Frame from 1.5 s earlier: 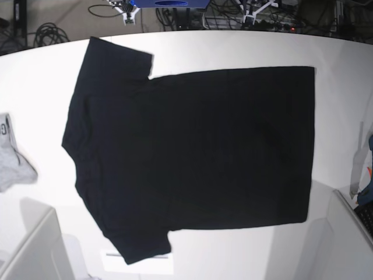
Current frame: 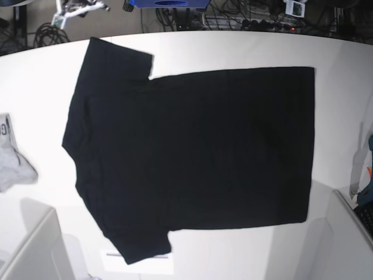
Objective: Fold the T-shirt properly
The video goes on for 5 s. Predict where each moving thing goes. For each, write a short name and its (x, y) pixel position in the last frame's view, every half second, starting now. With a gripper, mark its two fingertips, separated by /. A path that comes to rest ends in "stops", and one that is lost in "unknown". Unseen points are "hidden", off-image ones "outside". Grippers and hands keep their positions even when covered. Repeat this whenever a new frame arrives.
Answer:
robot's left gripper: (275, 16)/(275, 16) (318, 56)/(317, 56) (320, 59)/(303, 62) (336, 53)/(322, 58) (344, 52)/(331, 57) (332, 67)/(319, 72) (317, 74)/(305, 80) (302, 76)/(301, 77) (308, 61)/(308, 61) (308, 84)/(308, 84) (315, 109)/(314, 109)
robot's right gripper: (78, 18)/(78, 18) (64, 83)/(59, 79) (67, 86)/(61, 76) (72, 81)/(63, 73) (90, 82)/(80, 76) (86, 74)/(86, 74) (87, 74)/(86, 74) (86, 74)/(86, 74) (85, 59)/(85, 59) (81, 84)/(81, 84) (80, 126)/(79, 126)

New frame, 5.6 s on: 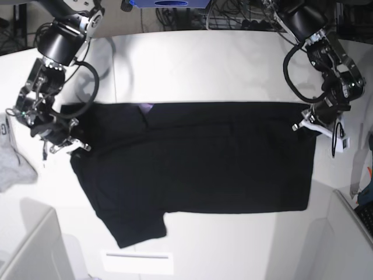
black T-shirt: (187, 163) (187, 163) (187, 164) (187, 164) (187, 164) (187, 163) (187, 163) (187, 163) (189, 152) (195, 122) (194, 110)
robot's left gripper: (302, 140)/(302, 140) (306, 149)/(305, 149) (303, 147)/(303, 148) (305, 151)/(304, 152) (345, 125)/(329, 138) (319, 116)/(307, 130) (317, 115)/(308, 131) (307, 118)/(305, 121) (314, 109)/(313, 110) (317, 73)/(316, 73) (320, 61)/(318, 62)
robot's right gripper: (85, 158)/(85, 158) (91, 165)/(91, 165) (95, 168)/(95, 168) (84, 166)/(83, 165) (61, 142)/(56, 132) (72, 120)/(66, 107) (69, 123)/(66, 109) (69, 127)/(67, 113) (67, 107)/(67, 106) (70, 76)/(70, 75) (66, 63)/(66, 62)

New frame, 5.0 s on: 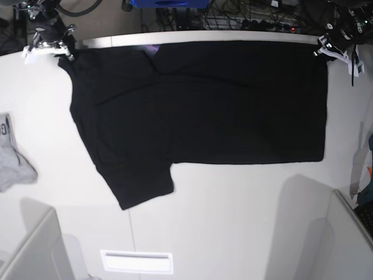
black T-shirt: (194, 110) (197, 106) (200, 103) stops
robot's left gripper: (320, 61)/(318, 62) (327, 61)/(326, 62) (336, 54)/(323, 61) (361, 79)/(345, 87) (349, 91)/(349, 91) (351, 92)/(351, 92) (364, 103)/(354, 108) (351, 142)/(334, 147) (339, 146)/(323, 152) (337, 150)/(321, 156) (321, 157)/(318, 158)
robot's right gripper: (66, 63)/(66, 62) (69, 59)/(68, 58) (70, 64)/(65, 55) (82, 127)/(75, 119) (108, 189)/(93, 179) (121, 182)/(109, 178) (115, 178)/(115, 178) stops

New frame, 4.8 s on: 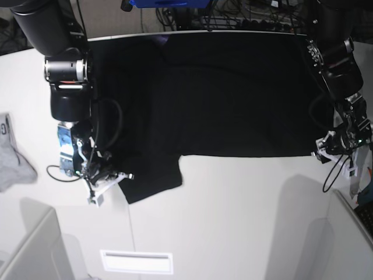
black T-shirt: (200, 103) (200, 103) (200, 101) (200, 89) (200, 78) (202, 74) (204, 72) (205, 71) (205, 71) (205, 71) (204, 77)
robot's left gripper: (332, 152)/(316, 157) (320, 157)/(319, 158) (323, 158)/(322, 158) (332, 131)/(331, 131) (335, 100)/(334, 100) (338, 102)/(337, 102) (336, 92)/(335, 92) (335, 86)/(334, 86) (334, 83)/(333, 83) (341, 83)/(327, 83) (336, 72)/(336, 72)
robot's right gripper: (117, 178)/(116, 178) (116, 179)/(116, 178) (115, 178)/(115, 178) (102, 168)/(101, 168) (90, 120)/(90, 120) (92, 103)/(92, 103) (84, 92)/(83, 92) (87, 77)/(86, 77) (90, 76)/(90, 75) (91, 78)/(86, 74) (100, 92)/(100, 92)

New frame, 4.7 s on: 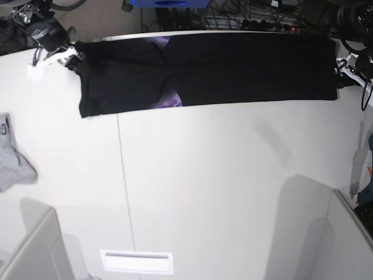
black T-shirt: (205, 71) (204, 81) (202, 92) (200, 102) (200, 102) (200, 102) (202, 101) (194, 101) (184, 101) (179, 101) (178, 101)
robot's left gripper: (351, 85)/(333, 86) (327, 62)/(327, 62) (319, 89)/(319, 89) (347, 102)/(347, 102) (354, 86)/(338, 93) (332, 98)/(316, 104) (325, 97)/(324, 97) (317, 104)/(315, 103) (252, 101)/(250, 101) (218, 106)/(217, 105) (218, 109)/(216, 108)
robot's right gripper: (83, 78)/(78, 75) (104, 85)/(104, 85) (97, 111)/(97, 111) (92, 130)/(92, 130) (104, 129)/(104, 129) (114, 127)/(114, 127) (113, 125)/(113, 125) (112, 126)/(112, 126) (101, 127)/(101, 127) stops

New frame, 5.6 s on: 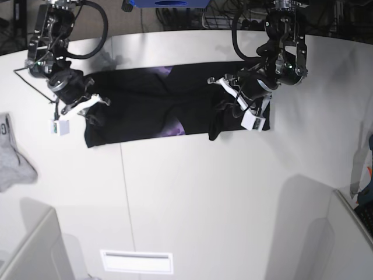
robot's left gripper: (215, 107)/(213, 106) (215, 107)/(213, 106) (215, 104)/(214, 103) (215, 104)/(213, 104) (214, 108)/(196, 103) (161, 106)/(150, 97) (217, 102)/(217, 102) (170, 96)/(170, 96) (305, 117)/(305, 117) (328, 76)/(328, 76) (319, 66)/(319, 66)
robot's right gripper: (99, 127)/(98, 127) (99, 127)/(98, 127) (98, 128)/(98, 128) (98, 128)/(98, 128) (98, 128)/(98, 128) (99, 127)/(99, 127) (99, 127)/(99, 127) (99, 127)/(99, 127) (94, 133)/(86, 126) (92, 130)/(84, 121) (107, 119)/(94, 113)

